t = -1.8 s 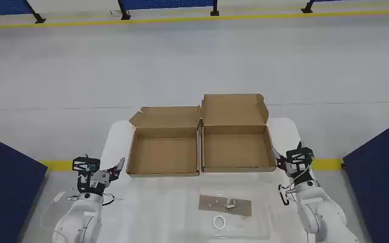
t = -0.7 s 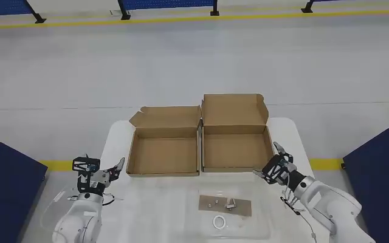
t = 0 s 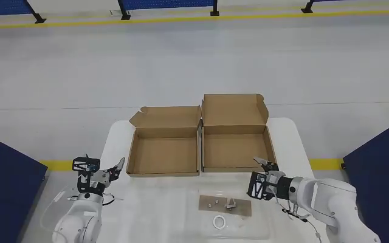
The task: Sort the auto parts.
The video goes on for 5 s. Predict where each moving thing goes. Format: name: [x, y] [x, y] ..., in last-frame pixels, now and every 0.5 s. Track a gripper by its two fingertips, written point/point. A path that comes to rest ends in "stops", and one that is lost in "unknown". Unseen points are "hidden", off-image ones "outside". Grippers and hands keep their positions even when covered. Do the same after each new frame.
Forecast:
robot's right gripper: [248, 196]/[257, 156] [242, 208]/[241, 167] [239, 214]/[233, 173] [241, 216]/[230, 177] [241, 217]/[229, 178] [245, 227]/[233, 186] [244, 232]/[232, 190] [240, 232]/[230, 193] [240, 232]/[228, 194] [240, 228]/[227, 191] [240, 229]/[225, 193]

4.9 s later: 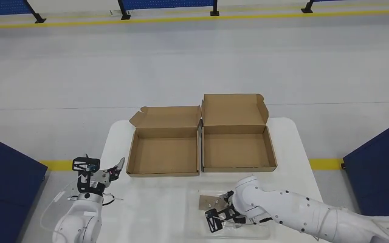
L-shaped metal part: [231, 205] [231, 205] [231, 205] [230, 205] [230, 205] [230, 205] [230, 204] [230, 202] [231, 201] [233, 198] [232, 193]
robot's right gripper: [239, 229]/[225, 193] [240, 228]/[226, 192] [237, 224]/[225, 194] [233, 215]/[228, 200] [232, 211]/[229, 203] [231, 210]/[229, 205] [231, 208]/[229, 204] [232, 208]/[231, 203] [228, 205]/[227, 200] [231, 204]/[230, 199] [231, 198]/[231, 193]

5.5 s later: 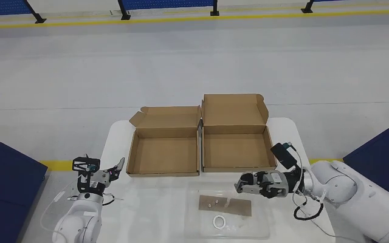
L-shaped metal part: [239, 187] [239, 183] [248, 177] [257, 171] [272, 165] [291, 158] [306, 152] [312, 155] [318, 157] [318, 160] [294, 165]
robot's right gripper: [241, 188]/[239, 183] [243, 183]/[240, 179] [251, 169]/[246, 167] [265, 167]/[256, 165] [271, 165]/[261, 165] [298, 150]/[286, 152] [320, 140]/[307, 144] [317, 144]/[304, 148] [288, 148]/[277, 151] [338, 145]/[323, 148] [307, 154]/[293, 155]

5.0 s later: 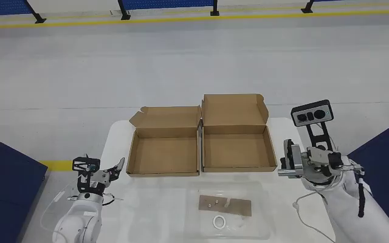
L-shaped metal part: [294, 165] [341, 158] [349, 162] [302, 168] [286, 169] [269, 174] [259, 178] [254, 163] [250, 142] [248, 140] [251, 138]
robot's right gripper: [307, 154]/[293, 155] [356, 145]/[338, 147] [366, 147]/[346, 150] [317, 157]/[302, 158] [315, 157]/[299, 158] [275, 166]/[268, 166] [264, 178]/[261, 178] [255, 158]/[256, 158] [245, 141]/[247, 140] [246, 140]/[249, 139] [249, 137]/[252, 136]

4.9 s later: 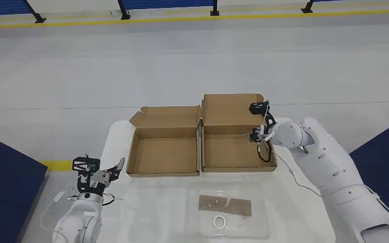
L-shaped metal part: [250, 137] [252, 142] [254, 145] [255, 146] [255, 146] [255, 146] [255, 146] [255, 146] hidden hidden [255, 146]
robot's right gripper: [248, 136]/[251, 135] [250, 144]/[254, 144] [252, 145]/[256, 145] [253, 146]/[257, 146] [253, 147]/[257, 147] [246, 144]/[261, 143] [235, 139]/[264, 137] [229, 140]/[256, 131] [226, 150]/[252, 136] [227, 179]/[244, 150] [221, 189]/[233, 155]

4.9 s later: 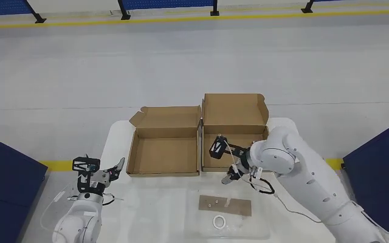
robot's right gripper: [223, 184]/[237, 153] [225, 204]/[232, 166] [227, 219]/[229, 178] [228, 225]/[226, 185] [222, 228]/[220, 190] [220, 224]/[219, 188] [217, 222]/[218, 186] [216, 216]/[217, 189] [216, 210]/[217, 195] [216, 207]/[217, 197] [216, 204]/[217, 199]

